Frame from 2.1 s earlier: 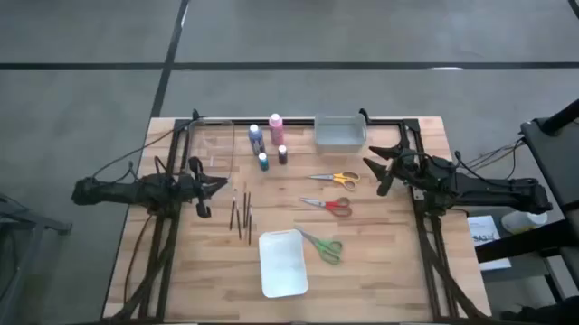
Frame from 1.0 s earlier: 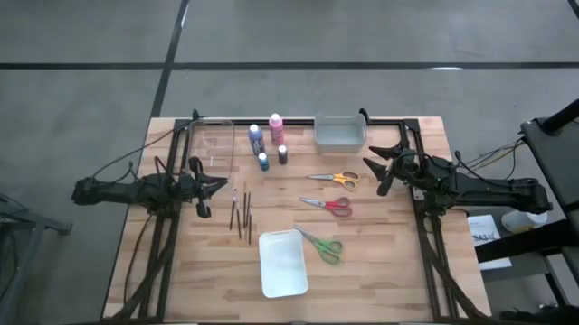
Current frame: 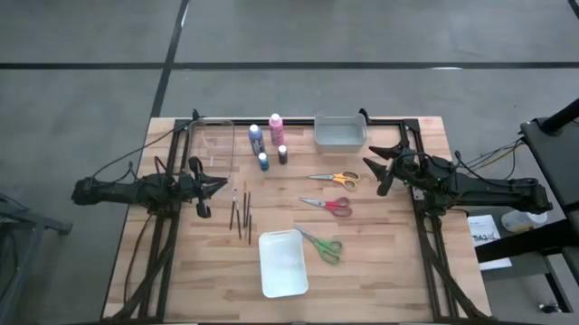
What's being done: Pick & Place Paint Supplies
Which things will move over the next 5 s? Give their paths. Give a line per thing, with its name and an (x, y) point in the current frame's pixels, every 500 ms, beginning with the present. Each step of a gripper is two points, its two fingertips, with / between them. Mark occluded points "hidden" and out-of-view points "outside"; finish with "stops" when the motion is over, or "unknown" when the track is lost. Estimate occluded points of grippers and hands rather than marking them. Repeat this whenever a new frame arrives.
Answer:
robot's right gripper: (363, 159)/(369, 149) (363, 159)/(369, 149) (363, 167)/(363, 159) (364, 168)/(363, 161) (371, 177)/(367, 165) (372, 160)/(374, 147) (356, 152)/(363, 142) (353, 147)/(363, 140) (349, 146)/(359, 139) (344, 144)/(355, 137) (307, 129)/(313, 117)

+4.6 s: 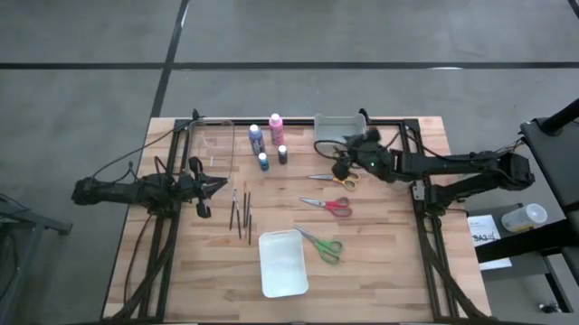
robot's right gripper: (333, 147)/(342, 138) (303, 128)/(308, 115) (291, 151)/(293, 138) (280, 151)/(282, 140) (279, 153)/(281, 143) (280, 152)/(282, 141) (282, 155)/(285, 144) stops

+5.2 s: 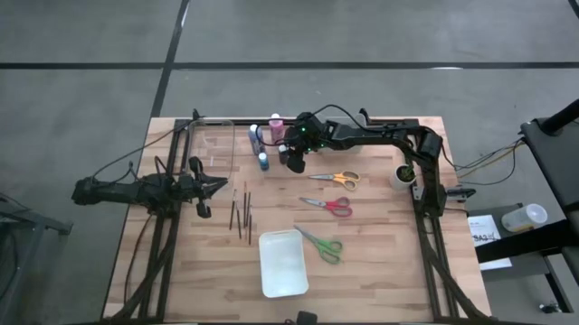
small black paint bottle with white cap: (282, 154) (283, 154) (285, 152) (286, 149) (303, 135) (329, 113) (347, 118) (355, 123) (352, 126) stops
robot's right gripper: (282, 153)/(283, 147) (283, 153)/(284, 148) (283, 153)/(284, 148) (283, 151)/(285, 145) (296, 133)/(298, 128) (328, 112)/(333, 108) (355, 117)/(360, 115) (354, 122)/(360, 120) (351, 122)/(357, 120) (347, 117)/(357, 114) (318, 114)/(325, 107)

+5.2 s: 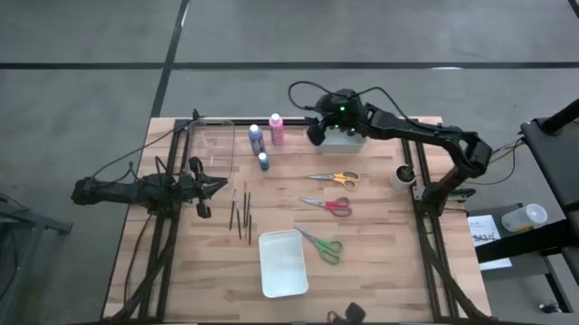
robot's right gripper: (306, 119)/(312, 110) (275, 122)/(281, 112) (269, 117)/(275, 109) (273, 115)/(279, 107) (272, 114)/(278, 106) (271, 118)/(277, 109) stops

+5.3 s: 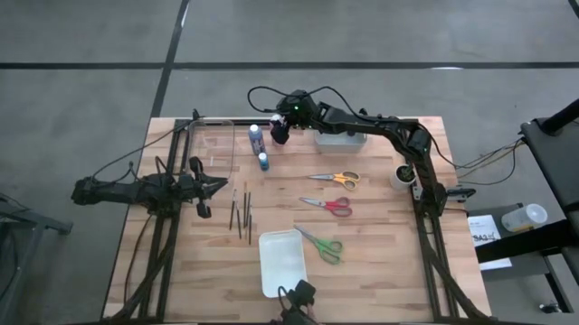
pink paint bottle: (276, 130) (278, 129) (278, 129) (281, 124) (299, 117) (333, 122) (348, 122) (356, 122) (357, 125) (357, 128) (357, 130)
robot's right gripper: (272, 122)/(280, 111) (273, 120)/(278, 113) (274, 119)/(277, 114) (275, 114)/(278, 109) (294, 107)/(298, 101) (332, 110)/(337, 106) (347, 111)/(352, 108) (354, 117)/(359, 114) (356, 121)/(362, 119) stops

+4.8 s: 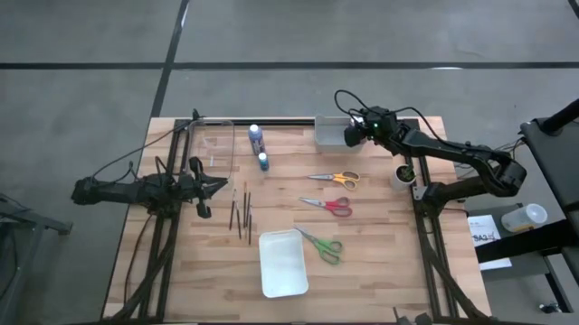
robot's right gripper: (354, 124)/(361, 121) (350, 120)/(362, 115) (335, 119)/(345, 112) (301, 120)/(309, 111) (267, 128)/(273, 117) (253, 129)/(258, 117) (254, 129)/(259, 118) (254, 134)/(260, 123) stops

